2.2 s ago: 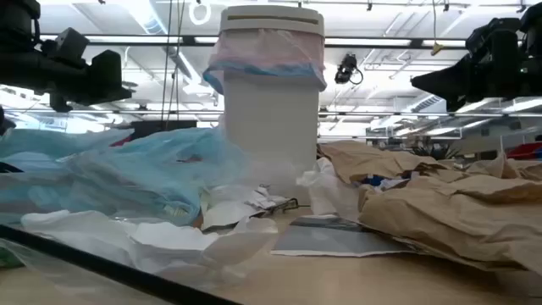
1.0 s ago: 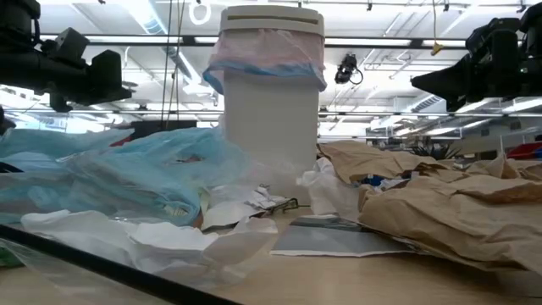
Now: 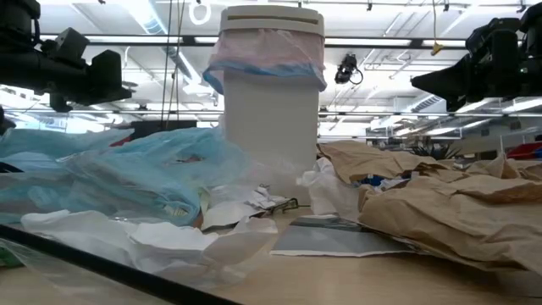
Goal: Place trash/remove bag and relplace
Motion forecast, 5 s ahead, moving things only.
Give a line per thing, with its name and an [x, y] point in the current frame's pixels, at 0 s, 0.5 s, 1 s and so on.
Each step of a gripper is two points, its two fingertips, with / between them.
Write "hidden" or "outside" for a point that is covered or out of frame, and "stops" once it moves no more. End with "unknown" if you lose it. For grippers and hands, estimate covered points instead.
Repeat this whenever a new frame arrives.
robot's right gripper: [413, 81]/[413, 81] [413, 81]/[413, 81] [413, 81]/[413, 81] [413, 81]/[413, 81] [413, 81]/[413, 81] [413, 81]/[413, 81] [413, 80]/[413, 80] [414, 45]/[414, 45] [377, 2]/[377, 2] outside outside

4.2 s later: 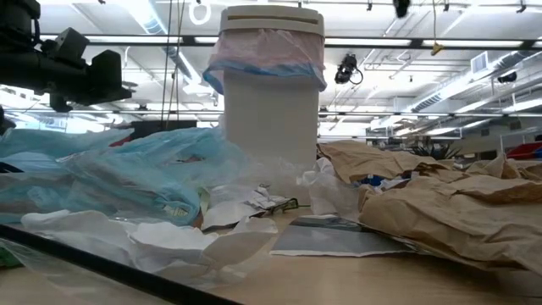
robot's right gripper: outside outside outside [274, 2]/[274, 2] [285, 18]/[285, 18] [290, 21]/[290, 21] outside outside [355, 22]/[355, 22] [326, 35]/[326, 36] [312, 15]/[309, 22]

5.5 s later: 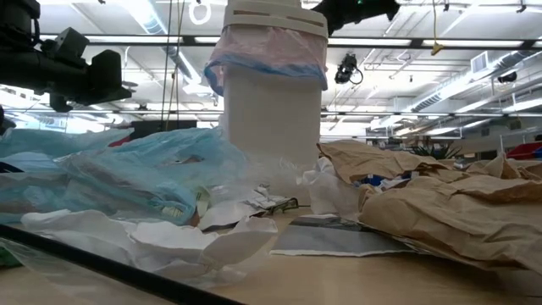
white bin lid: [274, 14] [265, 9] [260, 4] [299, 13] [358, 38] [369, 78] [378, 114] [378, 131] [379, 149] [379, 164] [379, 164]
robot's right gripper: [296, 18]/[295, 24] [281, 28]/[281, 29] outside [324, 1]/[324, 1] [378, 15]/[378, 15] [404, 60]/[404, 60] [403, 102]/[403, 102] [399, 142]/[399, 142] [391, 162]/[396, 162] [379, 139]/[390, 138] [398, 120]/[407, 121]

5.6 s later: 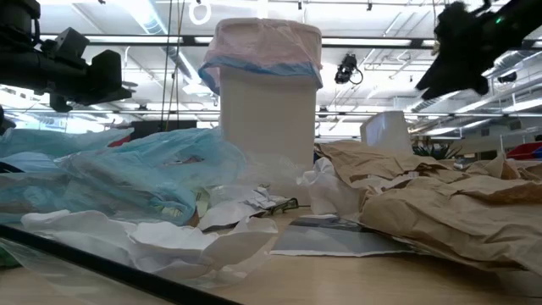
brown paper scrap: [379, 164] [379, 164] [379, 164] [379, 164] [379, 164] [383, 179] [335, 111] [287, 43] [258, 2] hidden hidden
crumpled white tissue: [332, 190] [332, 190] [332, 190] [332, 190] [332, 190] [332, 190] [325, 190] [318, 190] stops
robot's right gripper: [418, 86]/[422, 94] [462, 49]/[461, 58] [417, 71]/[413, 78] [406, 96]/[395, 101] [406, 125]/[386, 129] [429, 192]/[402, 191] [397, 153]/[397, 153] [346, 11]/[346, 12] outside [282, 9]/[283, 11] [285, 11]/[288, 20]

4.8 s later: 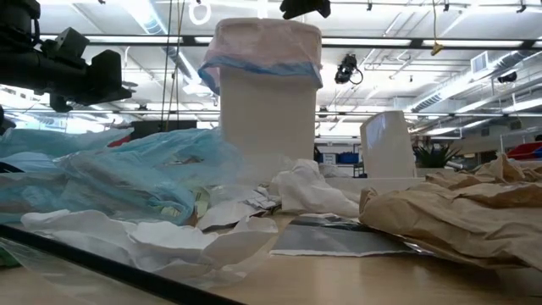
brown paper scrap: [489, 175] [489, 175] [489, 175] [489, 175] [487, 175] [484, 176] [478, 165] [443, 79] [366, 13] hidden hidden
large crumpled brown paper: [462, 222] [462, 222] [462, 222] [462, 222] [462, 223] [463, 224] [467, 228] stops
robot's right gripper: [282, 10]/[285, 17] [324, 8]/[324, 18] outside [433, 12]/[432, 26] [443, 108]/[447, 116] [455, 184]/[461, 189] [478, 214]/[478, 214] [439, 58]/[439, 58] outside outside [258, 35]/[260, 38]

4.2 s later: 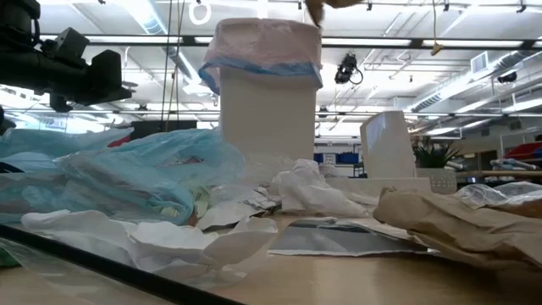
blue plastic bag: [148, 176] [148, 176] [148, 176] [148, 176] [148, 176] [148, 176] [156, 179] [169, 183] [230, 176] [274, 137] [285, 82]
large crumpled brown paper: [470, 229] [470, 229] [470, 229] [470, 229] [470, 229] [470, 229] [470, 229] [470, 229] [483, 234] [499, 234] [511, 228]
torn white paper: [151, 243] [151, 243] [151, 243] [151, 243] [151, 243] [151, 243] [151, 243] [152, 244] [211, 259] [255, 271] [264, 274]
crumpled white tissue: [313, 191] [313, 191] [313, 191] [313, 191] [313, 191] [313, 191] [317, 191] [324, 191] [340, 191] [352, 192] [356, 194]
gray magazine page: [340, 238] [340, 238] [340, 238] [340, 238] [340, 238] [340, 238] [340, 238] [340, 238] [360, 239] [386, 242] [409, 246]
robot's right gripper: outside [270, 16]/[270, 16] [256, 27]/[261, 32] outside/[279, 2] outside outside/[196, 16] [150, 96]/[167, 112] [194, 189]/[204, 184] [256, 212]/[250, 210] [292, 164]/[292, 164] [306, 11]/[306, 11]

